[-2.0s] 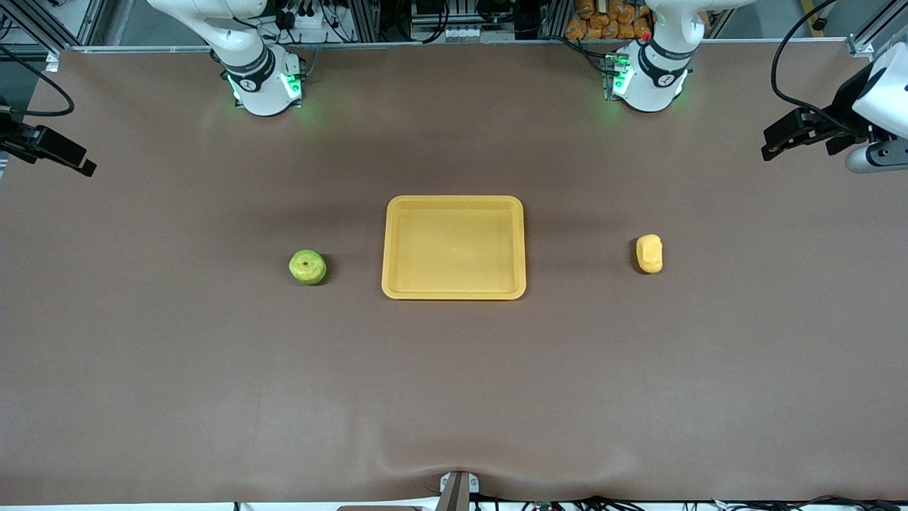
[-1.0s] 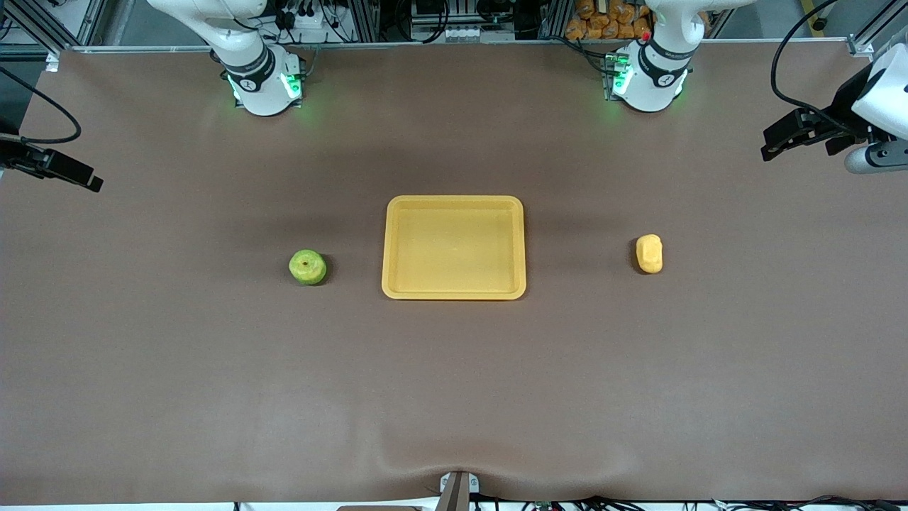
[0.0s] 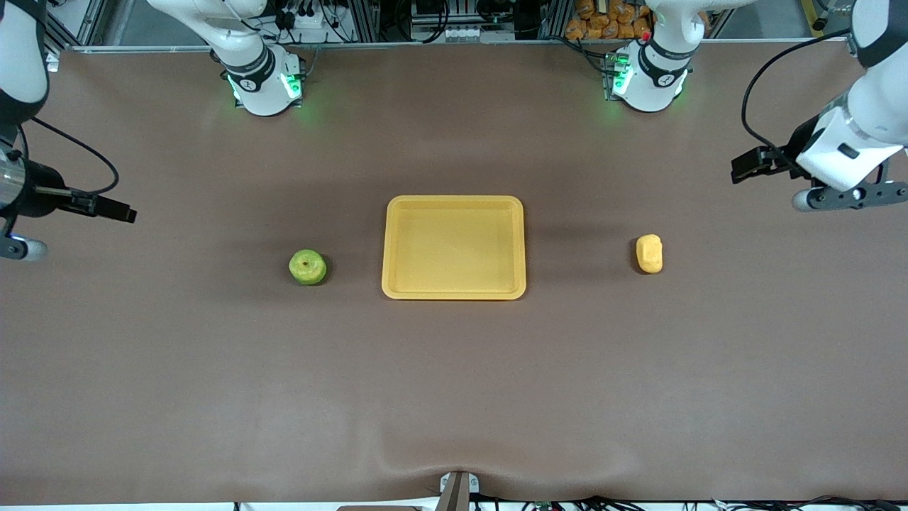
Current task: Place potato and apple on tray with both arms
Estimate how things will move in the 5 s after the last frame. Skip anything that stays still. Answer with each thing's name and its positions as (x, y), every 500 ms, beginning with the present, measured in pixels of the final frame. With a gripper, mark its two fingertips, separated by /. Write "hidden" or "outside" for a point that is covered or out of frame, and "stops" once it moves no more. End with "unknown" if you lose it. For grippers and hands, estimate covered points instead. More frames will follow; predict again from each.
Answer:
yellow potato: (648, 253) (648, 253) (648, 253) (648, 253) (648, 253) (648, 253) (648, 253) (648, 254) (644, 262) (638, 268) (608, 264)
robot's left gripper: (740, 182)/(795, 177) (720, 204)/(770, 199) (684, 223)/(730, 221) (661, 239)/(702, 239) (649, 249)/(687, 249) (640, 257)/(674, 257) (639, 258)/(668, 258) (643, 260)/(662, 260) (644, 268)/(663, 268) (632, 271)/(653, 273) (603, 268)/(624, 269)
robot's right gripper: (86, 207)/(134, 217) (124, 235)/(169, 243) (159, 253)/(201, 260) (201, 259)/(242, 267) (239, 262)/(278, 273) (266, 263)/(303, 273) (279, 262)/(315, 273) (287, 264)/(322, 274) (295, 262)/(329, 272) (294, 262)/(324, 271) (280, 260)/(313, 270)

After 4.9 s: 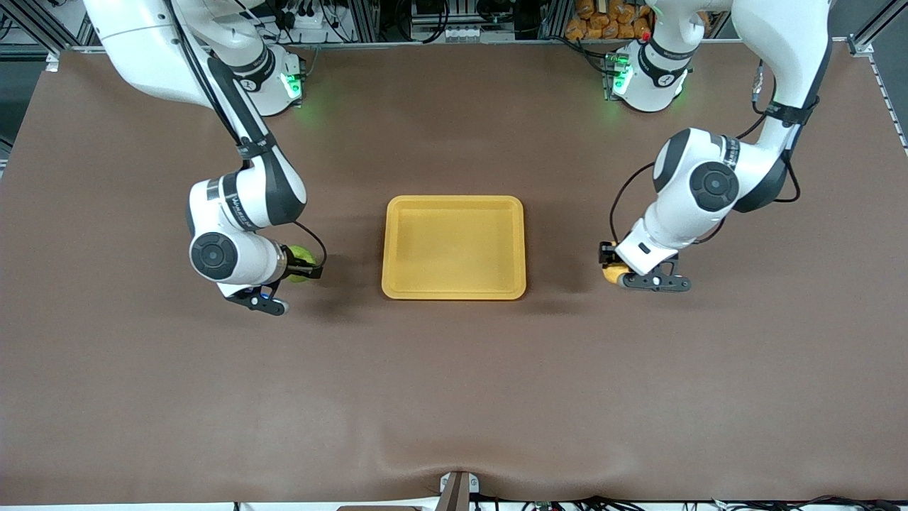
green apple: (298, 264) (290, 261) (310, 253) (332, 247) (359, 247) (378, 249) (396, 251) (405, 250) stops
yellow potato: (614, 265) (570, 253) (533, 246) hidden hidden hidden hidden (504, 250) stops
robot's left gripper: (609, 268)/(629, 270) (565, 255)/(586, 256) (527, 248)/(547, 250) (502, 245)/(522, 247) (492, 251)/(512, 252) (495, 254)/(514, 254) (492, 259)/(527, 260) (513, 271)/(553, 270) (571, 276)/(617, 272) (615, 274)/(665, 266) (670, 258)/(725, 250)
robot's right gripper: (282, 259)/(314, 269) (274, 258)/(308, 268) (289, 251)/(324, 260) (314, 242)/(348, 252) (347, 241)/(379, 253) (364, 243)/(394, 256) (385, 244)/(414, 258) (392, 242)/(420, 257) (392, 240)/(423, 258) (390, 240)/(422, 259) (367, 245)/(400, 267)

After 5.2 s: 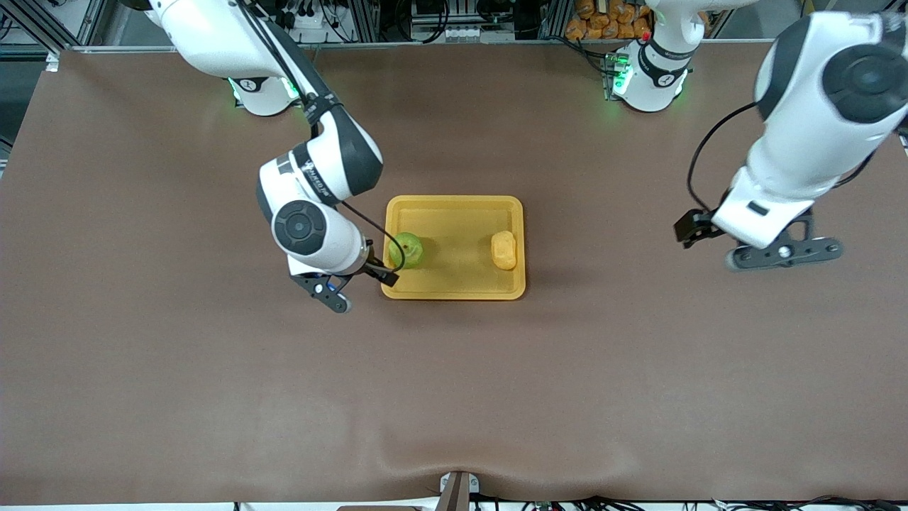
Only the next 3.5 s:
robot's left gripper: (694, 245)/(751, 238) (740, 214)/(802, 208) (767, 202)/(830, 199) (781, 173)/(844, 172) (773, 154)/(837, 155) (774, 148)/(838, 148) (774, 138)/(837, 138) (775, 134)/(838, 134)
robot's right gripper: (356, 251)/(389, 275) (310, 249)/(343, 278) (219, 234)/(256, 262) (154, 233)/(195, 254) (92, 218)/(143, 228) (37, 185)/(96, 190) (14, 161)/(77, 167) (30, 165)/(91, 166)

